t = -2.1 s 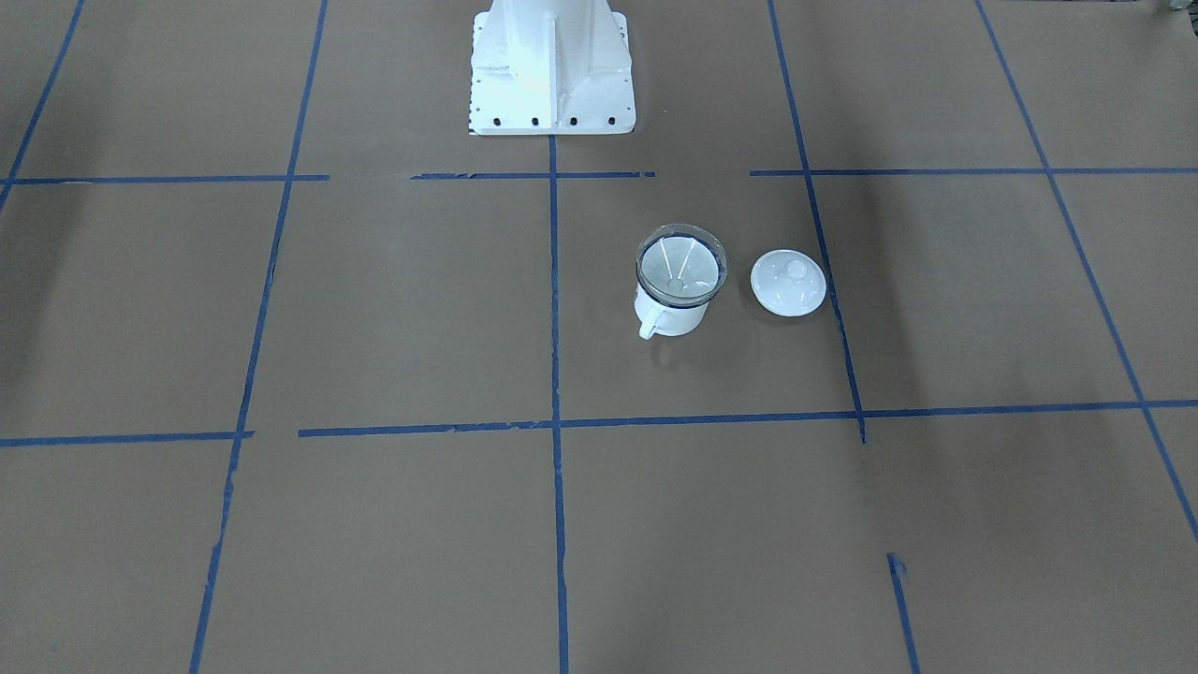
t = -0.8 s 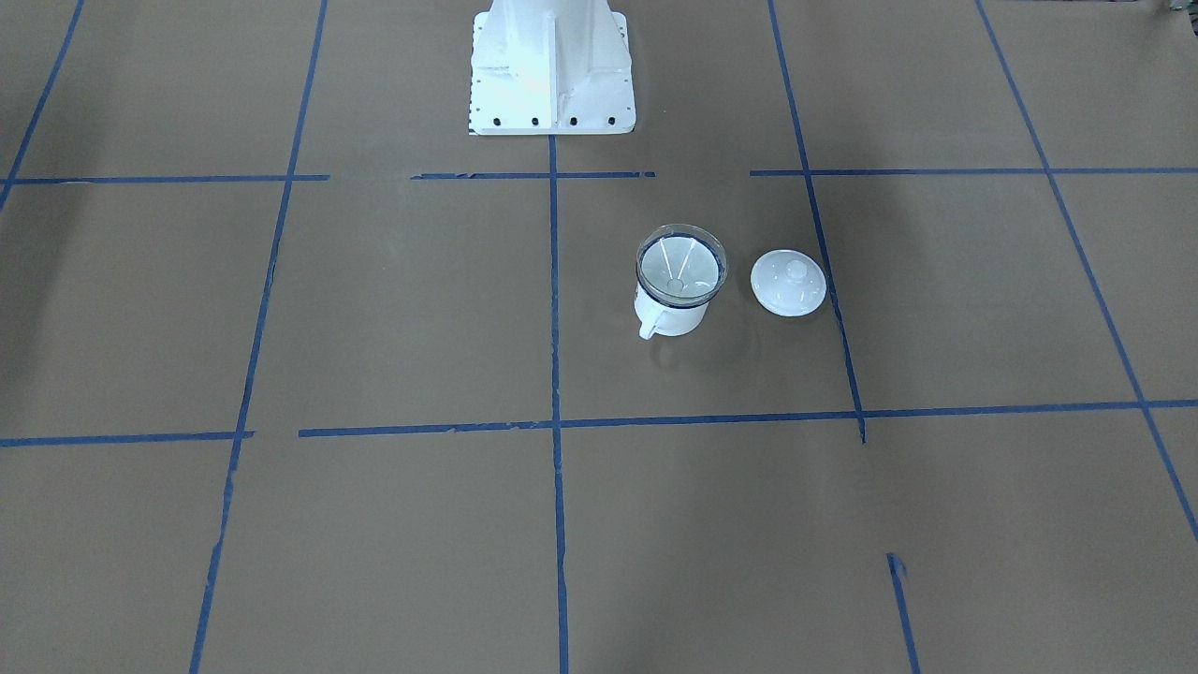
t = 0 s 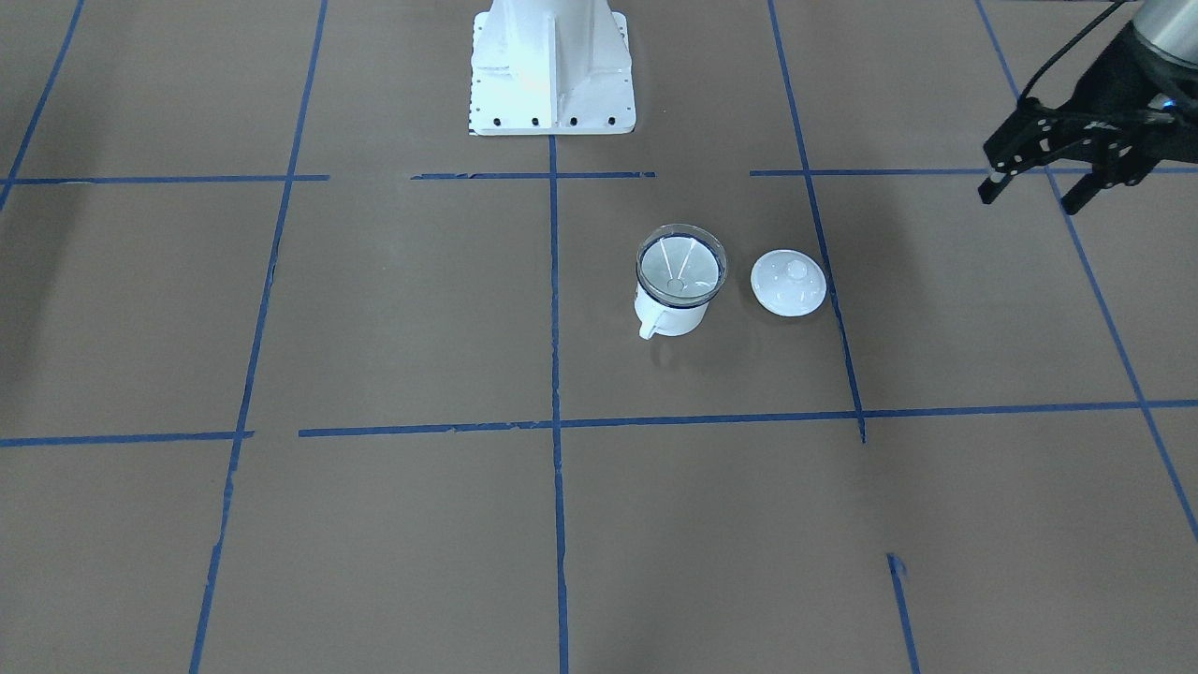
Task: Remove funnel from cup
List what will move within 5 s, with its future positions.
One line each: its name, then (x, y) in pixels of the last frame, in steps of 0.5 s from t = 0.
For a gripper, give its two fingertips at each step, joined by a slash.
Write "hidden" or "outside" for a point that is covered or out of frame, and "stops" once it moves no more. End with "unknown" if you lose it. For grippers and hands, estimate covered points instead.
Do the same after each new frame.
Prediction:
robot's left gripper: (1067, 210)/(989, 200) (882, 234)/(802, 232) (824, 254)/(747, 253) (770, 264)/(699, 265) (757, 270)/(692, 270) (743, 275)/(698, 274) (729, 273)/(709, 273) (729, 274)/(712, 274) (723, 273)/(720, 273) (722, 268)/(719, 268) (736, 252)/(733, 251)

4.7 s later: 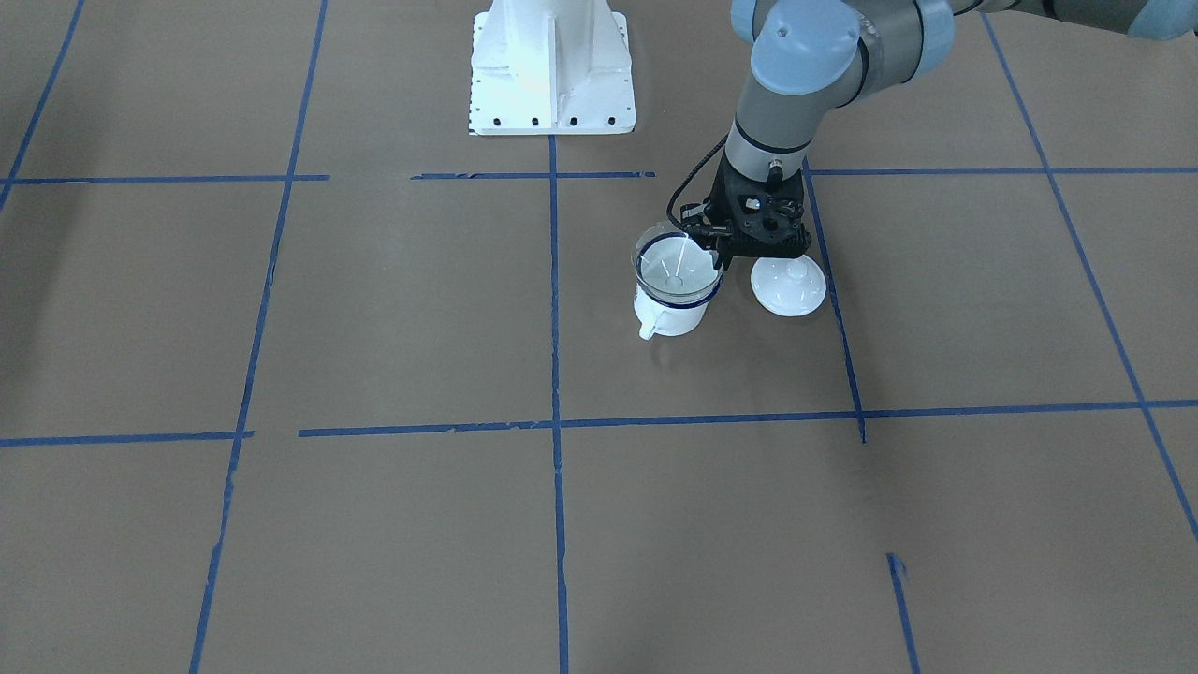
clear plastic funnel: (678, 268) (700, 248) (709, 239) (702, 272) (751, 387) (790, 478) (793, 482) stops
robot's left gripper: (723, 266)/(720, 266) (747, 245)/(743, 245) (767, 227)/(763, 227) (752, 275)/(749, 274) (800, 397)/(796, 397) (850, 475)/(846, 475) (857, 484)/(853, 484) (846, 476)/(842, 476) stops

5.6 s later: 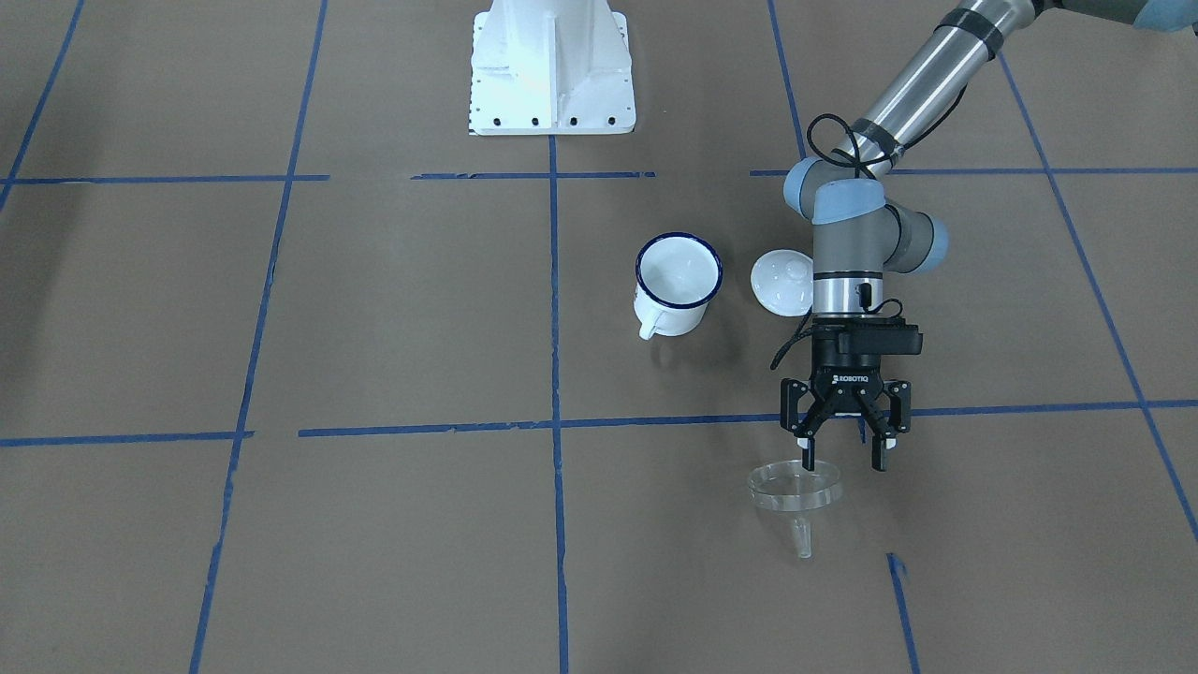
robot's left gripper: (876, 471)/(813, 470) (873, 459)/(796, 450) (896, 402)/(821, 384) (922, 356)/(846, 336) (919, 318)/(845, 304) (886, 316)/(819, 312) (856, 312)/(793, 313) (827, 295)/(768, 297) (824, 289)/(772, 291) (825, 280)/(780, 282) (818, 276)/(782, 277)

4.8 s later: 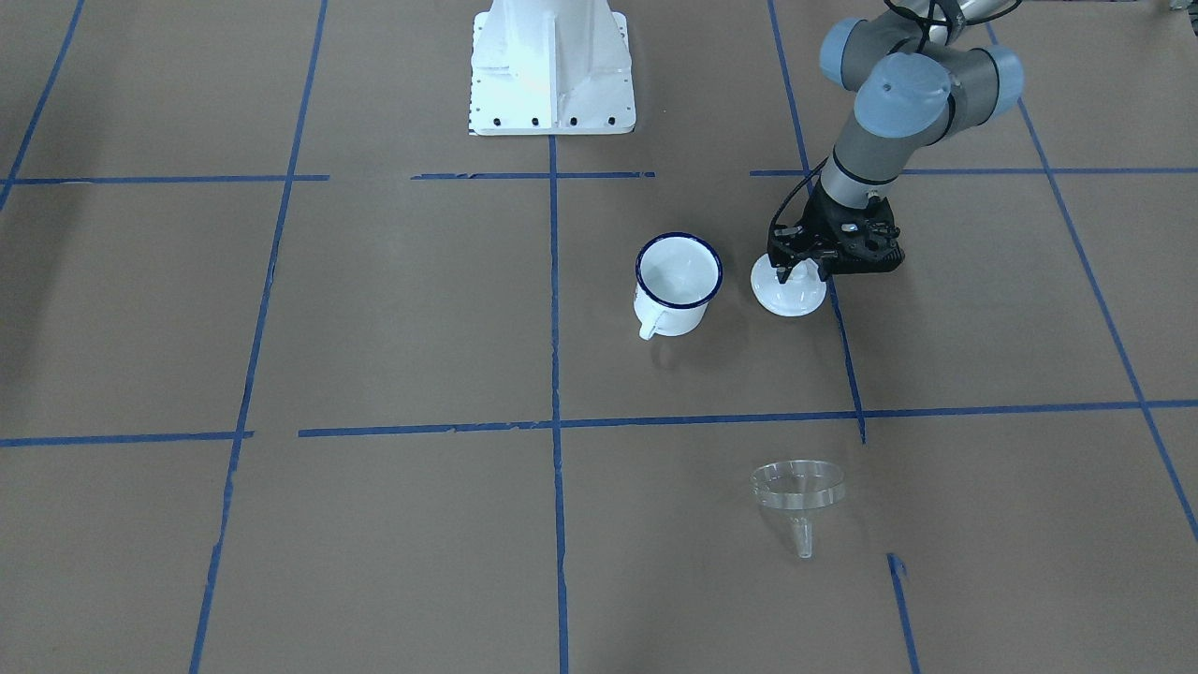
white round lid: (788, 283) (788, 283) (788, 283) (788, 283) (786, 283) (788, 277) (804, 249) (762, 225) (724, 226) (695, 239) (678, 249)
robot's left gripper: (821, 278)/(783, 279) (812, 271)/(779, 272) (809, 269)/(778, 269) (808, 271)/(778, 272) (803, 270)/(780, 271) (803, 269)/(781, 269) (825, 235)/(800, 236) (787, 203)/(760, 204) (719, 209)/(693, 211) (699, 219)/(674, 220) (694, 236)/(669, 238)

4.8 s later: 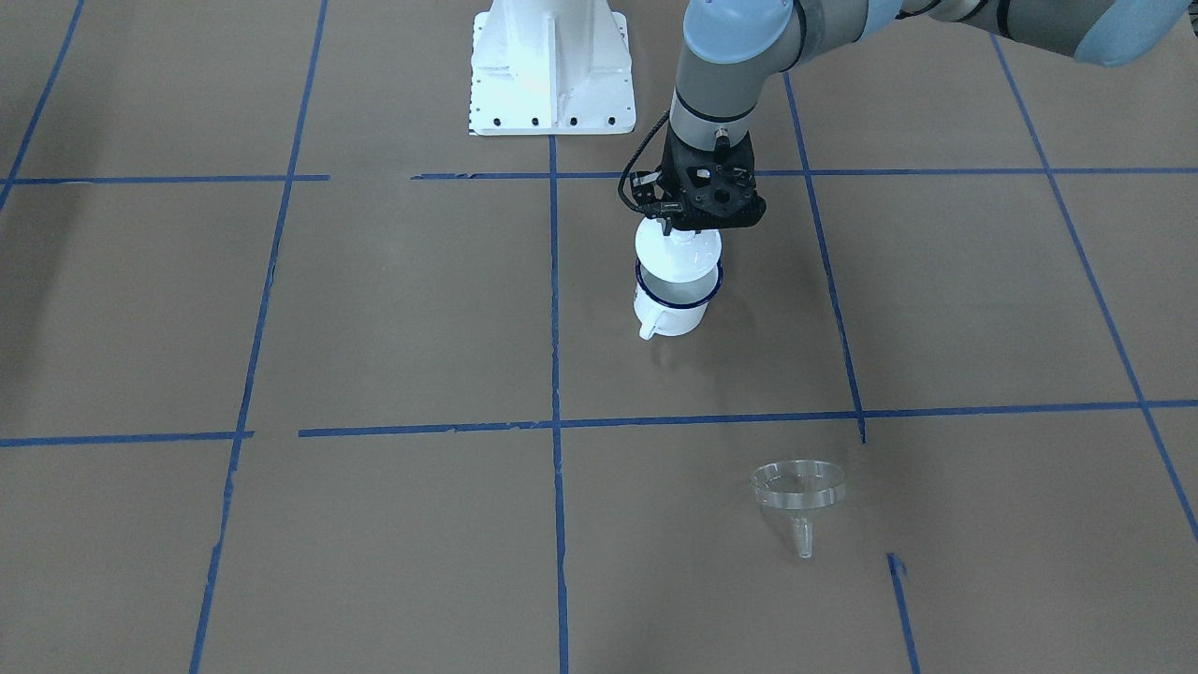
robot's left gripper: (695, 230)/(670, 231) (694, 240)/(668, 241) (695, 245)/(670, 247) (696, 246)/(671, 247) (695, 247)/(670, 249) (694, 250)/(667, 251) (715, 244)/(647, 246) (742, 249)/(670, 245) (867, 290)/(783, 275) (1109, 330)/(1011, 315) outside/(1171, 293)

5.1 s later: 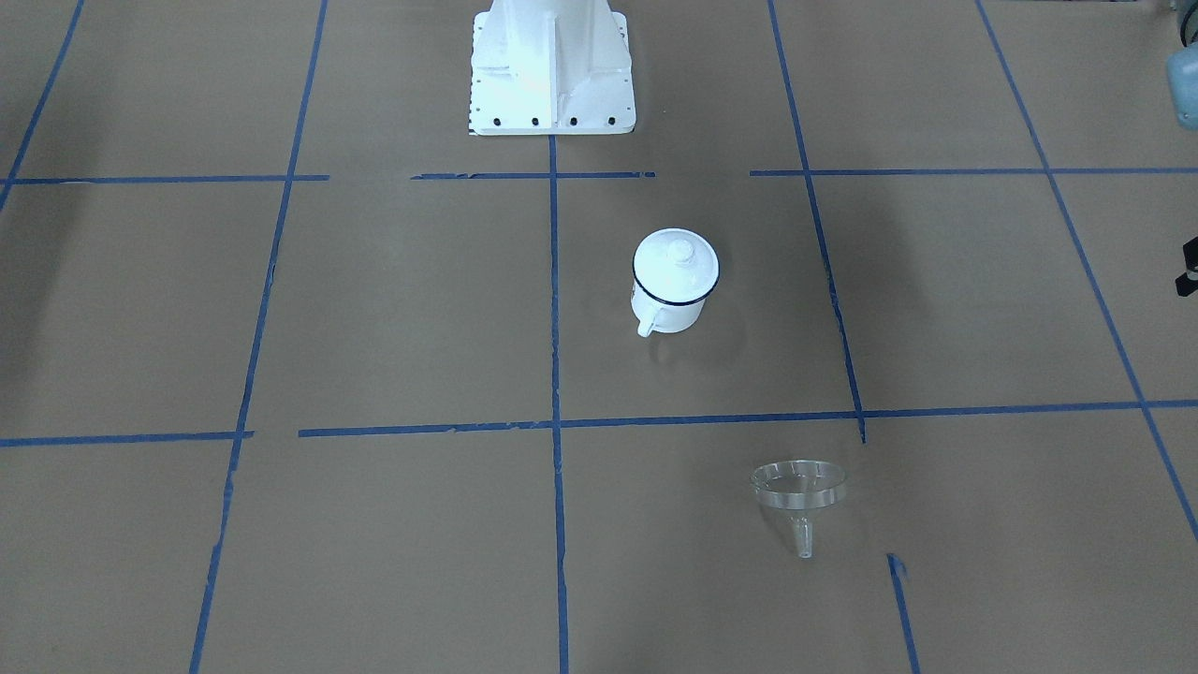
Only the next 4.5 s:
robot's left gripper: outside/(1184, 290) outside outside outside outside outside stops

